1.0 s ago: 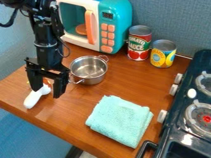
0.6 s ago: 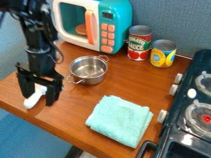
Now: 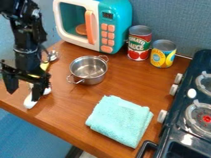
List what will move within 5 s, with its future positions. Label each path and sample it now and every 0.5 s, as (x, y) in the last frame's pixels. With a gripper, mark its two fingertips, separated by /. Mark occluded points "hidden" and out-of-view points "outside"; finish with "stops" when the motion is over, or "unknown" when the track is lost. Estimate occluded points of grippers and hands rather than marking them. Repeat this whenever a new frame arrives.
toy mushroom with white stem and brown cap: (39, 91) (39, 91) (41, 90) (35, 89) (30, 77) (60, 59) (115, 46) (136, 52) (135, 68) (134, 73) (134, 76)
black robot gripper: (11, 94)/(34, 101) (13, 95)/(33, 102) (17, 97)/(37, 104) (19, 101)/(33, 105) (17, 92)/(26, 95) (47, 75)/(56, 78) (102, 61)/(111, 64) (125, 67)/(134, 69) (123, 81)/(132, 83) (122, 85)/(135, 88) (110, 82)/(127, 86)

